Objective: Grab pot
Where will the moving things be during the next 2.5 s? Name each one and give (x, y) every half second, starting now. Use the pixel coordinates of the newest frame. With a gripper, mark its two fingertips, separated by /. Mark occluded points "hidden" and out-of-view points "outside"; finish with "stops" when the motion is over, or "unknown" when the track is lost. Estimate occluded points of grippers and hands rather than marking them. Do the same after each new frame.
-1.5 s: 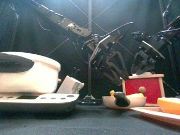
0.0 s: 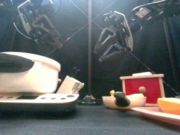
robot's left gripper: (62, 45)/(59, 33) (54, 53)/(54, 46) (47, 62)/(47, 58) (45, 62)/(46, 58) (44, 64)/(44, 60) (44, 64)/(44, 60)
robot's right gripper: (97, 44)/(103, 57) (68, 41)/(78, 58) (66, 51)/(81, 63) (53, 51)/(70, 60) (45, 52)/(64, 62) (44, 68)/(64, 75)

